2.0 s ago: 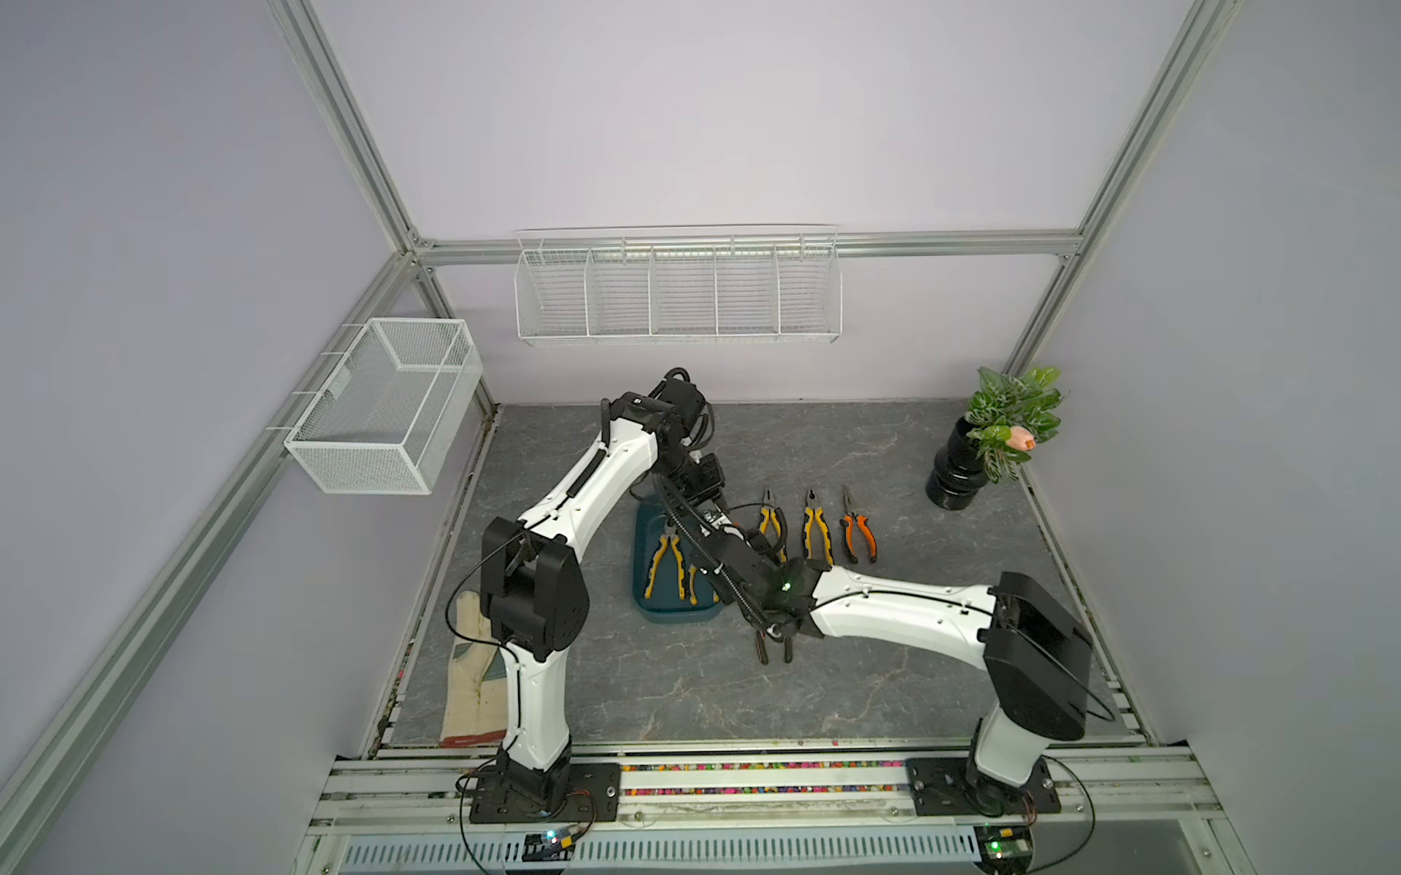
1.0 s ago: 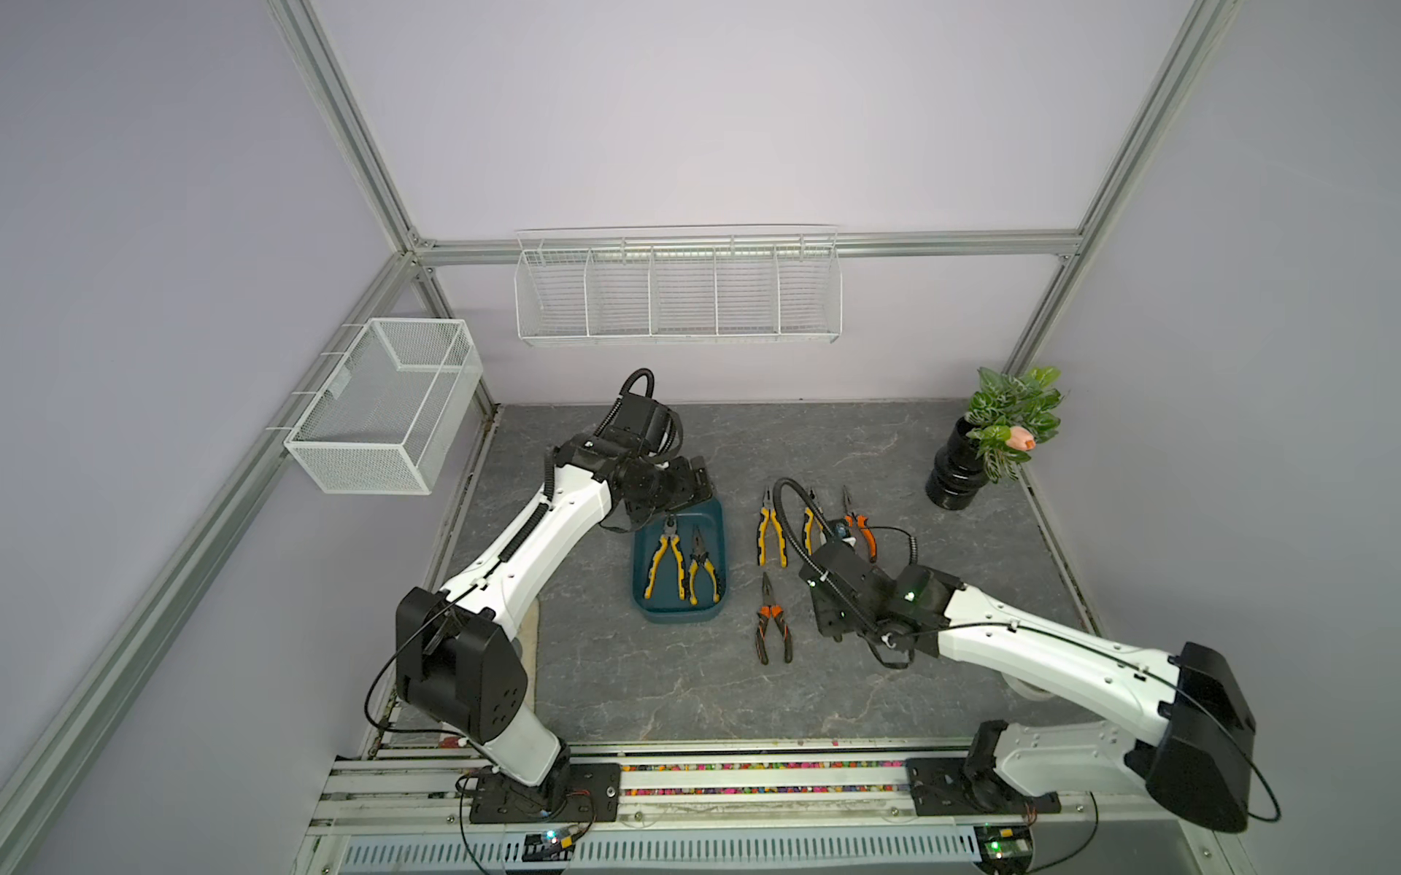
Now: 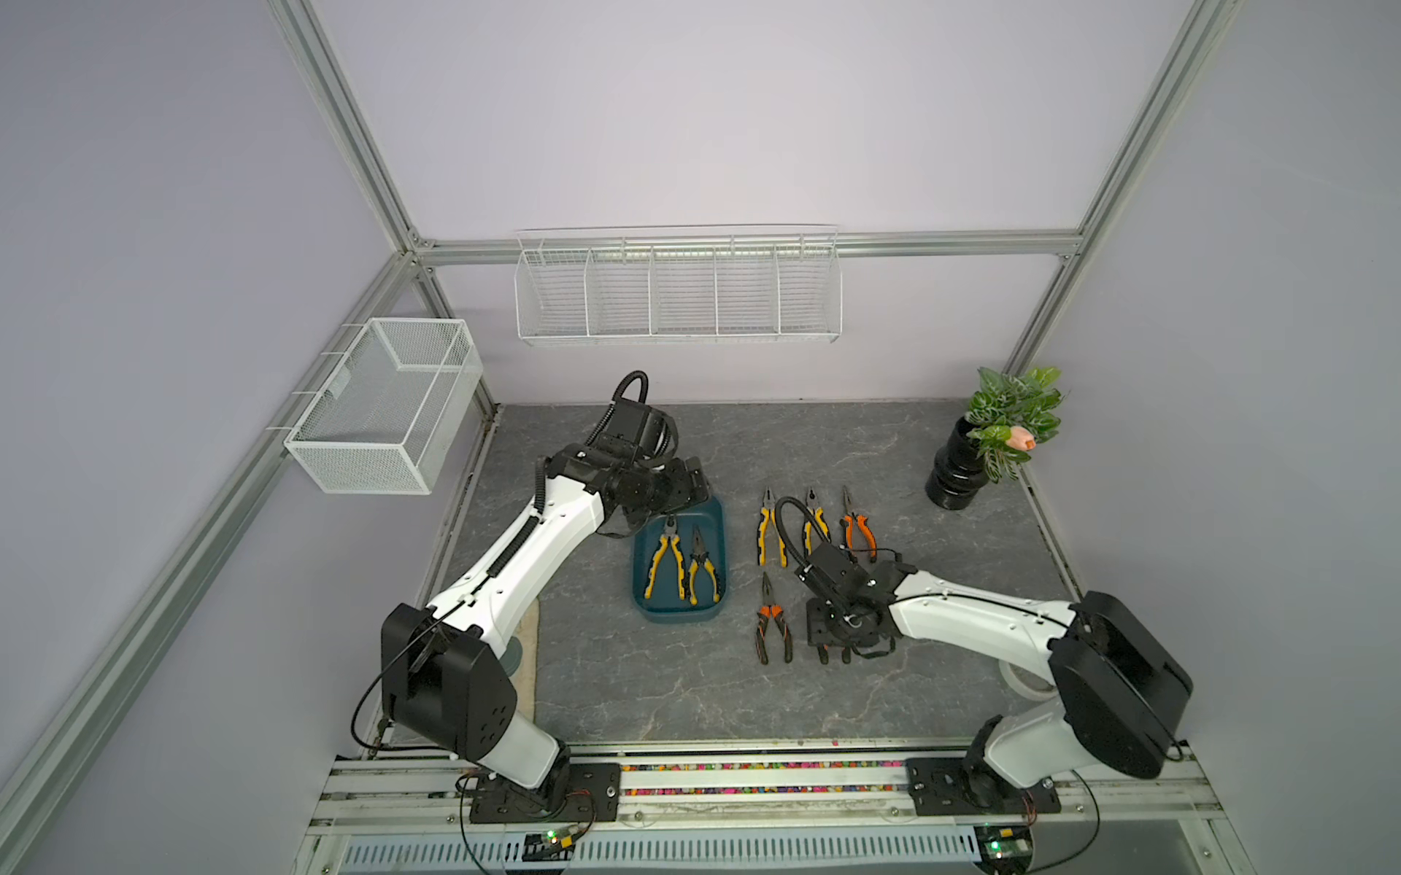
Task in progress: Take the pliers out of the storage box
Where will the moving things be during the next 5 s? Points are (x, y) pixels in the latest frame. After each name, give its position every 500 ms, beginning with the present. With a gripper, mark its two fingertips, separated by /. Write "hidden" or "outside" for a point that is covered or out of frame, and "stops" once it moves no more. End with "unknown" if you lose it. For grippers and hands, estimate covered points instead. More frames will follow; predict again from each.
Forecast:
large yellow-handled pliers: (668, 560) (668, 560) (668, 560) (668, 560) (668, 560) (668, 560) (668, 560) (668, 560) (668, 561) (669, 556) (668, 532)
robot's left gripper: (663, 509)/(710, 491) (663, 509)/(710, 491) (663, 510)/(710, 492) (664, 511)/(710, 492) (661, 513)/(708, 495) (645, 534)/(690, 524) (646, 558)/(682, 564) (647, 557)/(675, 566) (651, 565)/(670, 570) (659, 573)/(663, 573) (655, 538)/(660, 538)
robot's right gripper: (812, 631)/(842, 631) (804, 633)/(834, 630) (802, 630)/(831, 628) (799, 629)/(833, 627) (796, 621)/(839, 616) (828, 534)/(876, 529) (843, 593)/(889, 587) (848, 605)/(894, 600) stops

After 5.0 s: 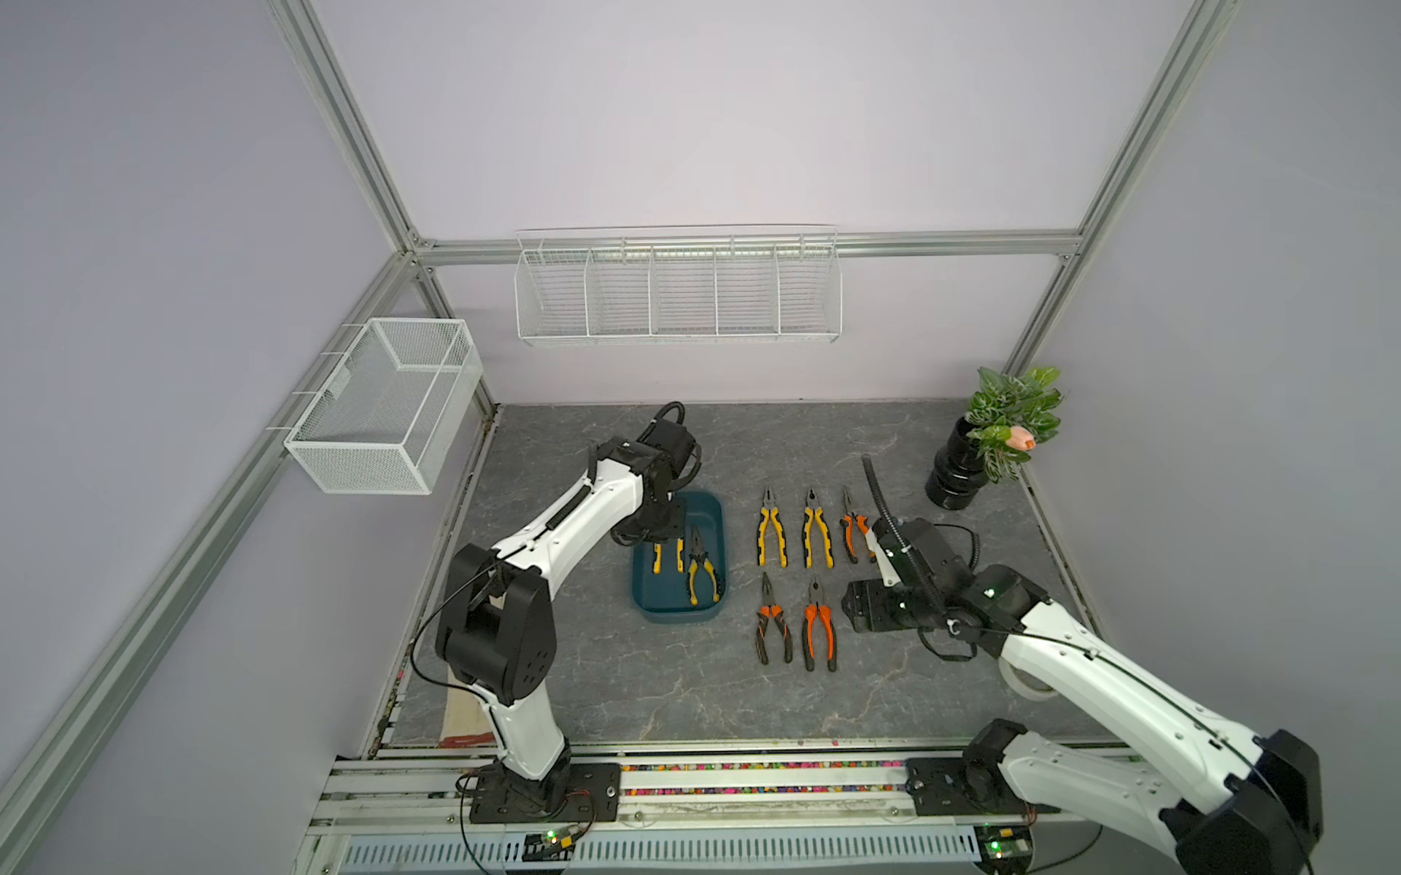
large yellow-handled pliers: (668, 532) (709, 539) (745, 551) (761, 553) (768, 551) (777, 539) (781, 530) (781, 529) hidden hidden hidden
robot's left gripper: (655, 538)/(660, 538) (701, 553)/(706, 554) (735, 556)/(740, 556) (750, 561)/(754, 561) (756, 559)/(760, 559) (747, 556)/(779, 557) (750, 560)/(773, 561) (764, 562)/(769, 562) (739, 567)/(746, 569) (744, 552)/(750, 555) (749, 551)/(755, 555)
robot's right gripper: (844, 605)/(887, 601) (796, 551)/(832, 550) (766, 525)/(792, 529) (753, 526)/(774, 530) (752, 518)/(758, 520) (766, 510)/(771, 512) (772, 496)/(776, 501) (771, 498)/(775, 504) (783, 484)/(809, 492) (779, 499)/(803, 510) (778, 491)/(794, 502)

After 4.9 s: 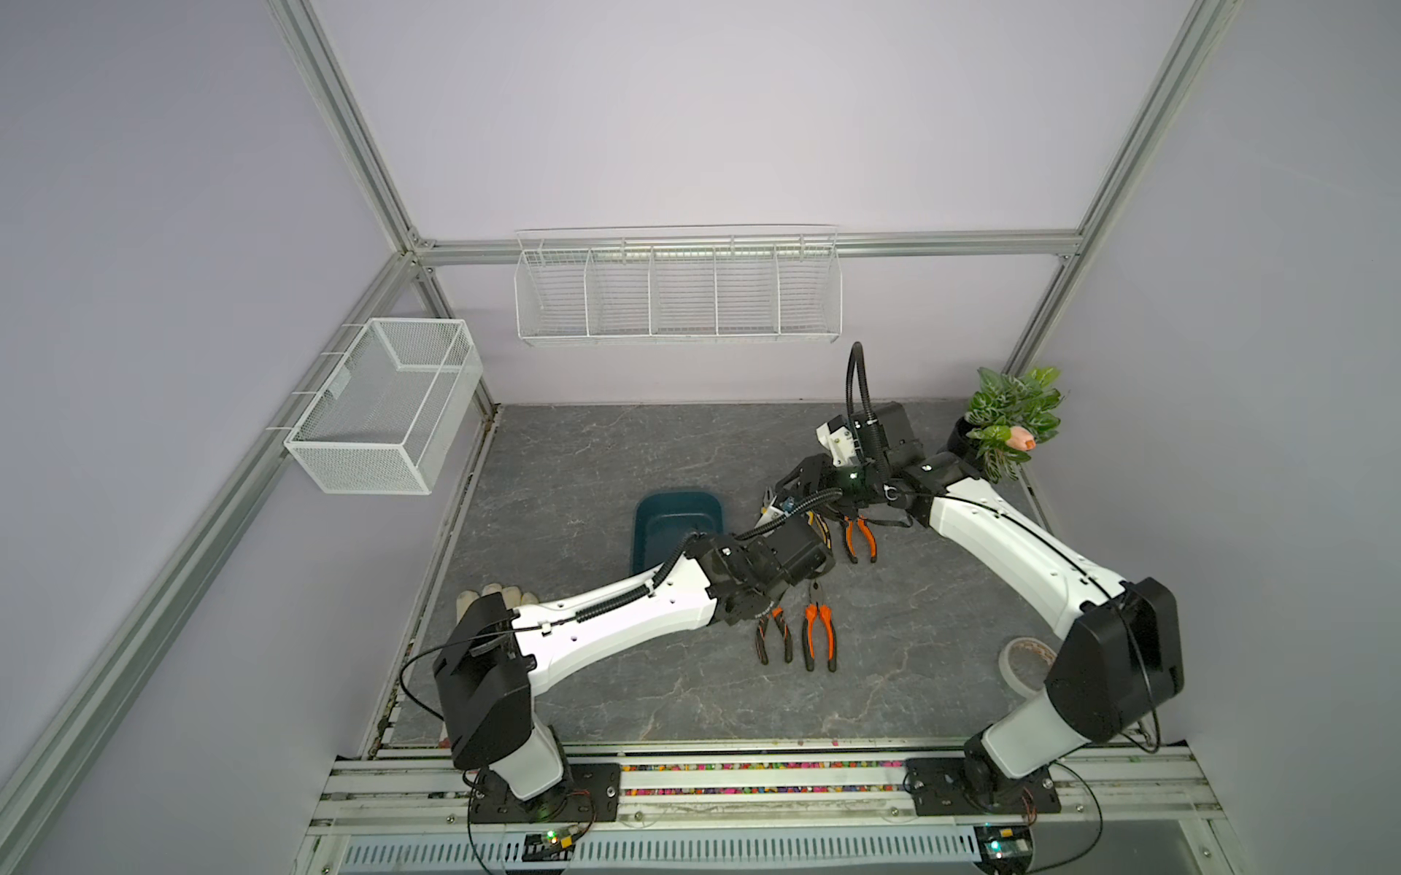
robot's left gripper: (751, 552)/(757, 556) (749, 550)/(754, 554) (750, 549)/(756, 553) (731, 523)/(774, 544) (681, 514)/(726, 525) (691, 522)/(733, 534) (691, 523)/(733, 535) (692, 524)/(734, 536) (691, 526)/(733, 538) (675, 564)/(708, 574) (680, 582)/(706, 585)
robot's right gripper: (776, 489)/(794, 500) (785, 497)/(801, 506) (789, 496)/(799, 502) (814, 504)/(825, 508) (854, 570)/(867, 570) (854, 592)/(867, 591) (855, 590)/(868, 588) (857, 593)/(872, 592) (849, 589)/(878, 587) (861, 527)/(895, 527) (868, 556)/(902, 556)

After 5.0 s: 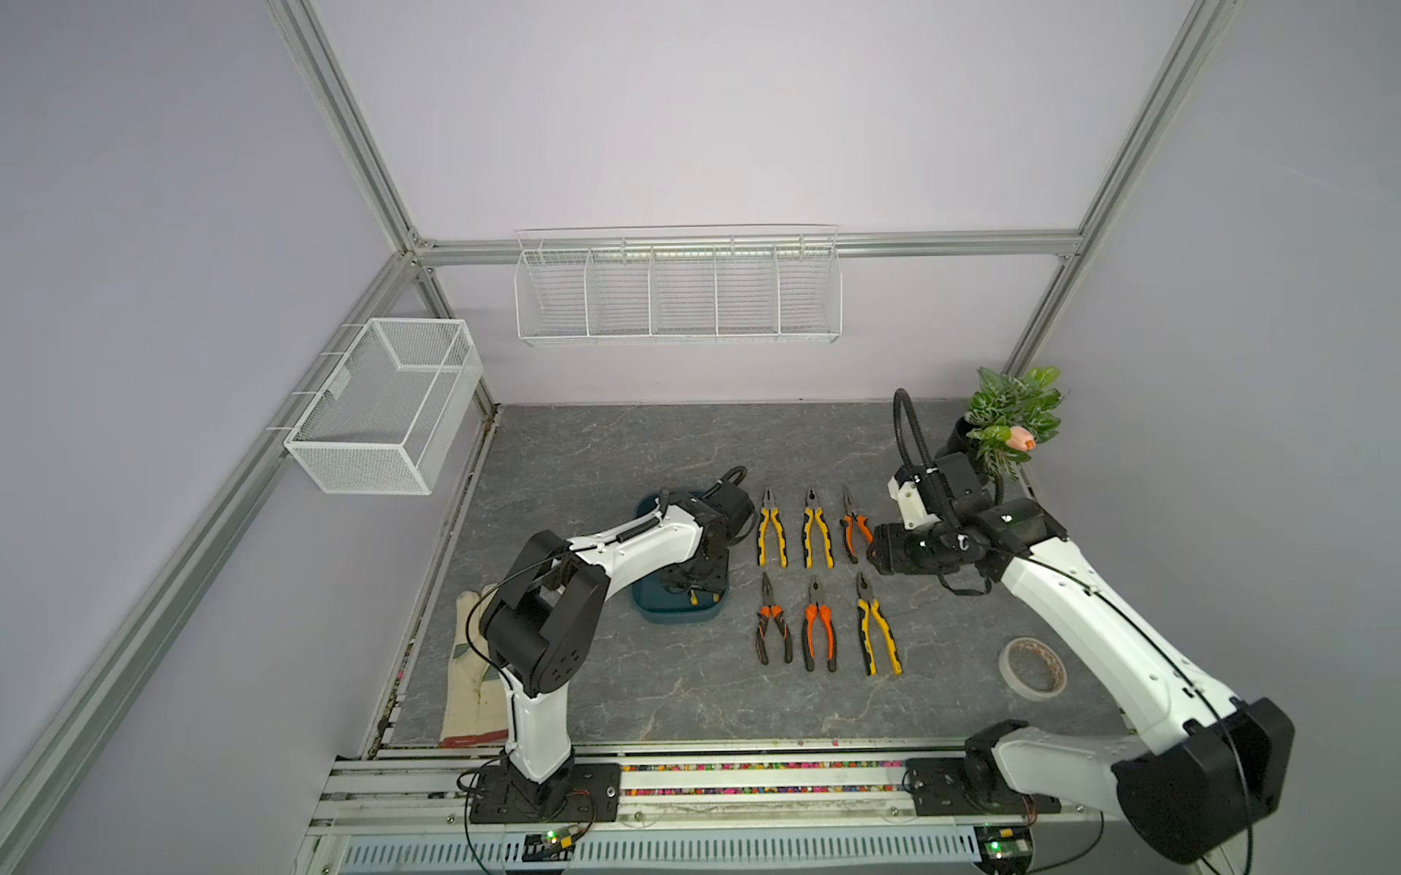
yellow-and-black long-nose pliers: (703, 567) (700, 569) (693, 560) (708, 555) (741, 555) (773, 562) hidden hidden hidden hidden (819, 586)
robot's left gripper: (679, 581)/(706, 584) (684, 588)/(692, 588) (680, 587)/(684, 587) (670, 552)/(674, 552) (720, 569)/(724, 570) (745, 574)/(749, 575) (757, 574)/(761, 575) (762, 569)/(766, 570) (757, 560)/(761, 562) (746, 553)/(769, 562) (712, 523)/(757, 535)
robot's right gripper: (869, 556)/(902, 556) (865, 559)/(898, 559) (863, 558)/(895, 558) (844, 559)/(875, 559) (802, 544)/(829, 550) (781, 525)/(806, 533) (776, 515)/(801, 523) (778, 519)/(796, 526) (782, 517)/(793, 521) (783, 514)/(792, 519) (846, 505)/(848, 506)

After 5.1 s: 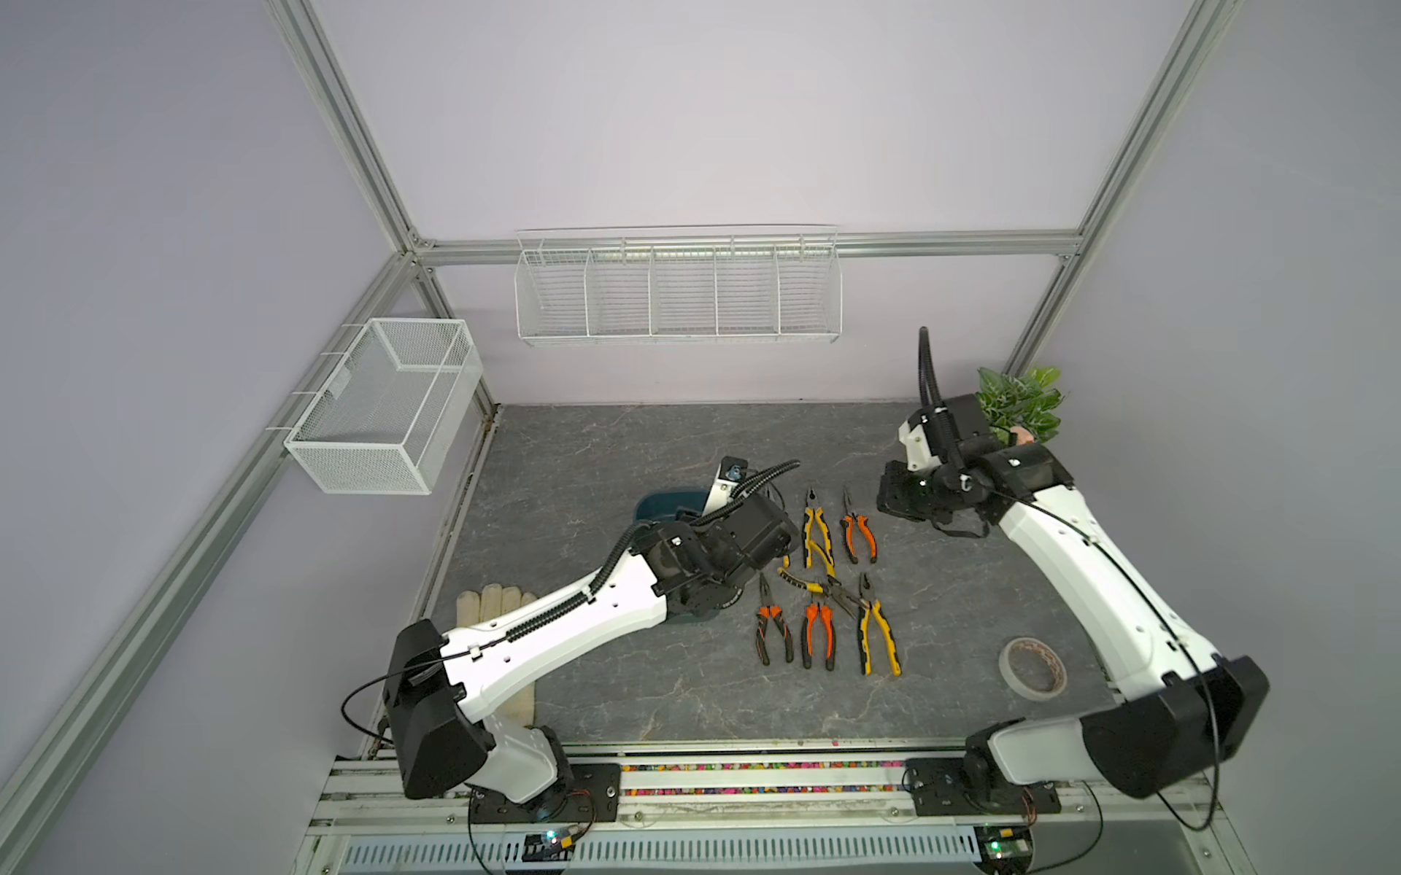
yellow-and-black long-nose pliers: (819, 586) (819, 586) (819, 586) (819, 586) (819, 586) (819, 586) (819, 586) (819, 586) (819, 586) (822, 577) (825, 555)
robot's left gripper: (692, 518)/(737, 528) (731, 552)/(767, 576) (781, 574)/(787, 609) (792, 577)/(782, 600) (803, 573)/(794, 596) (808, 571)/(800, 591) (804, 573)/(797, 591) (801, 581)/(796, 593) (798, 585)/(796, 590) (798, 585)/(796, 590) (802, 564)/(800, 570)
robot's right gripper: (876, 500)/(879, 501) (889, 563)/(906, 567) (892, 590)/(910, 593) (892, 594)/(909, 598) stops

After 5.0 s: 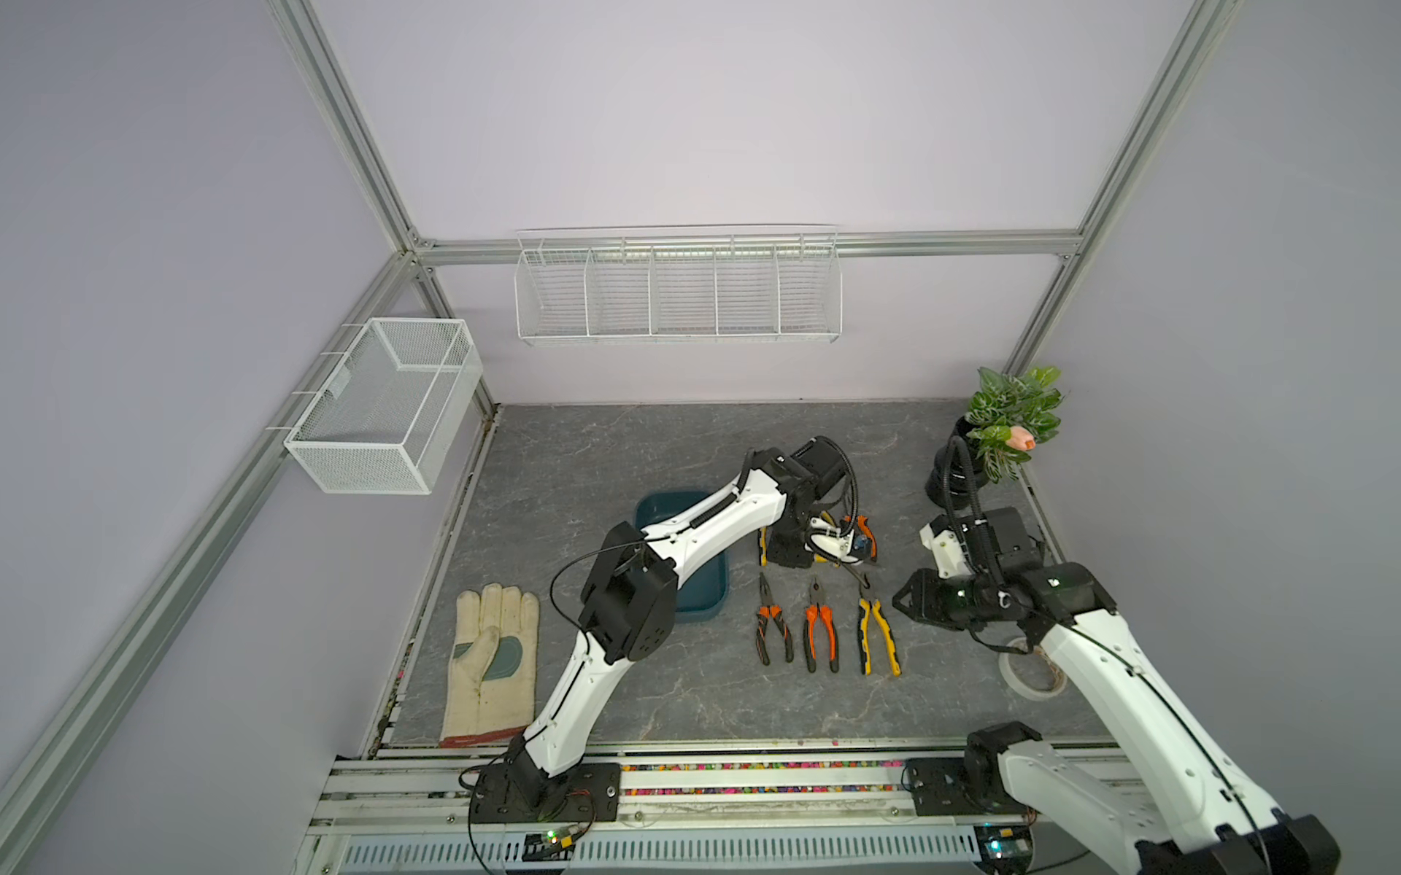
yellow-and-black long-nose pliers: (825, 553) (825, 497) (786, 459) (773, 448) hidden hidden hidden (819, 540) (817, 540) (815, 546) (806, 542)
robot's left gripper: (804, 560)/(802, 566) (805, 530)/(806, 537) (775, 491)/(778, 496) (787, 478)/(793, 483) (791, 552)/(797, 556) (801, 553)/(807, 556) (802, 553)/(809, 556) (767, 521)/(817, 545) (755, 544)/(781, 556) (761, 537)/(787, 549) (770, 547)/(793, 558)
robot's right gripper: (893, 603)/(909, 607) (898, 599)/(914, 603) (895, 593)/(915, 599) (867, 544)/(891, 557) (840, 478)/(855, 493) (814, 481)/(825, 495) (805, 499)/(807, 501) (831, 496)/(833, 498) (832, 492)/(834, 494) (825, 504)/(827, 506) (808, 502)/(811, 504)

